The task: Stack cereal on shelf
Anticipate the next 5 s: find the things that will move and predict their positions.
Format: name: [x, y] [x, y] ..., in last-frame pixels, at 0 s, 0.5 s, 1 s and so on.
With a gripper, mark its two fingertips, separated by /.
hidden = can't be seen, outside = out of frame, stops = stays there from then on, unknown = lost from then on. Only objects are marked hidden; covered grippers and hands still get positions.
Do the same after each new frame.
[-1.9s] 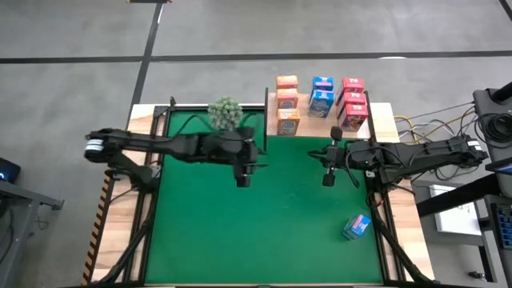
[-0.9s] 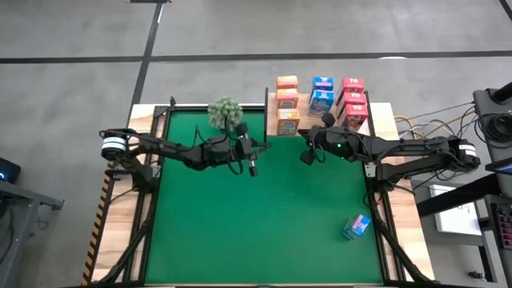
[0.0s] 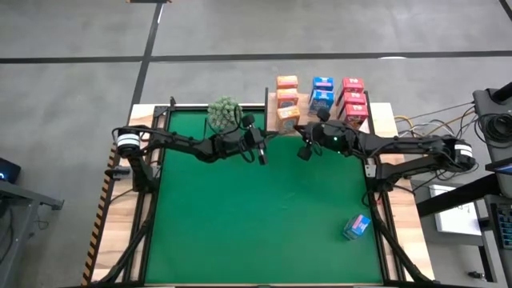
robot's left gripper: [279, 134]/[279, 134] [278, 131]/[278, 131] [277, 127]/[277, 127] [274, 127]/[274, 127] [273, 118]/[273, 118] stops
robot's right gripper: [294, 126]/[294, 126] [291, 127]/[291, 127] [285, 126]/[285, 126] [282, 130]/[282, 130] [290, 128]/[290, 128] [295, 121]/[295, 121] [304, 110]/[304, 110] [299, 109]/[299, 109] [299, 117]/[299, 117] [302, 115]/[302, 115] [298, 112]/[298, 112]

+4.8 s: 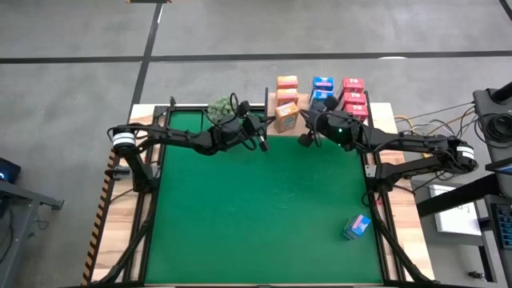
robot's left gripper: [276, 118]/[276, 118] [275, 116]/[275, 116] [275, 115]/[275, 115] [275, 115]/[275, 115] [274, 118]/[274, 118] [275, 121]/[275, 121] [275, 121]/[275, 121] [275, 121]/[275, 121] [273, 118]/[273, 118] [268, 104]/[268, 104] [269, 101]/[269, 101]
robot's right gripper: [300, 110]/[300, 110] [297, 117]/[297, 117] [298, 114]/[298, 114] [302, 112]/[302, 112] [297, 132]/[297, 132] [290, 126]/[290, 126] [292, 123]/[292, 123] [291, 126]/[291, 126] [299, 115]/[299, 115] [297, 95]/[297, 95] [301, 86]/[301, 86]

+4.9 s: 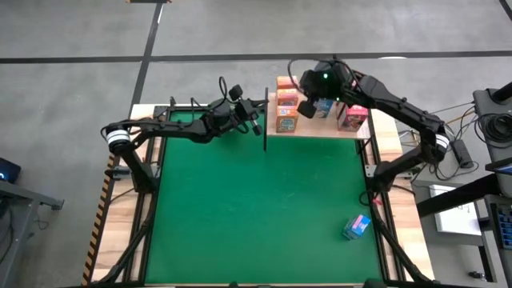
robot's left gripper: [269, 101]/[269, 101] [270, 100]/[270, 100] [272, 100]/[272, 100] [271, 98]/[271, 98] [272, 99]/[272, 99] [274, 99]/[274, 99] stops
robot's right gripper: [301, 87]/[301, 86] [300, 87]/[300, 87] [299, 88]/[299, 88] [300, 91]/[300, 91] stops

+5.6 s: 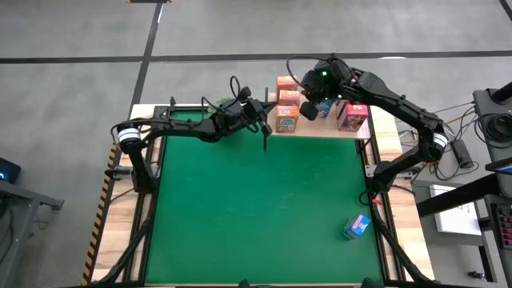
robot's left gripper: [277, 103]/[277, 103] [277, 103]/[277, 103] [278, 105]/[278, 105] [275, 104]/[275, 104] [276, 103]/[276, 103] [276, 103]/[276, 103] [276, 103]/[276, 103] [276, 104]/[276, 104] [272, 115]/[272, 115] [258, 150]/[258, 150] [255, 167]/[255, 167]
robot's right gripper: [302, 93]/[302, 93] [302, 95]/[302, 95] [300, 96]/[300, 96] [303, 92]/[303, 92] [294, 96]/[294, 96] [292, 97]/[292, 97] [294, 95]/[294, 95] [298, 93]/[298, 93] [296, 142]/[296, 142] [320, 193]/[320, 193] [343, 212]/[343, 212]

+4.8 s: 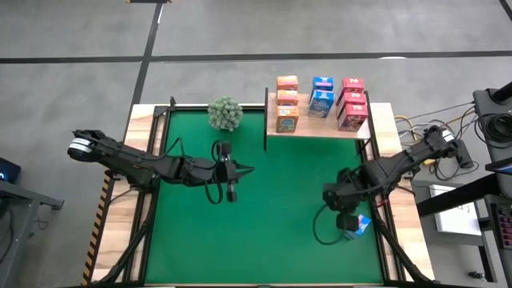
blue cereal box: [357, 227] [357, 227] [357, 227] [357, 227] hidden hidden hidden hidden hidden hidden [314, 118]
robot's right gripper: [337, 209]/[337, 209] [344, 213]/[344, 211] [360, 220]/[355, 206] [372, 231]/[366, 216] [366, 230]/[360, 216] [363, 234]/[354, 221] [360, 231]/[354, 221] [350, 224]/[346, 214] [320, 186]/[319, 176] [317, 132]/[318, 122] [315, 125]/[315, 115]

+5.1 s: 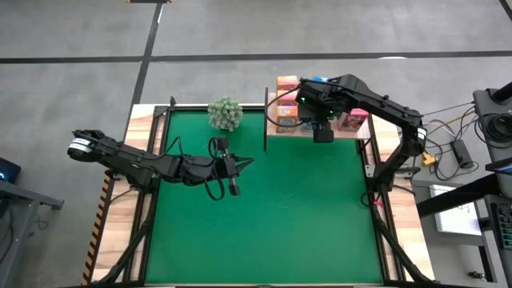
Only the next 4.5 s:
robot's right gripper: [315, 125]/[315, 115] [315, 124]/[315, 115] [315, 125]/[316, 114] [314, 123]/[315, 109] [309, 108]/[310, 104] [308, 108]/[308, 107] [310, 107]/[310, 107] [312, 107]/[312, 107] stops

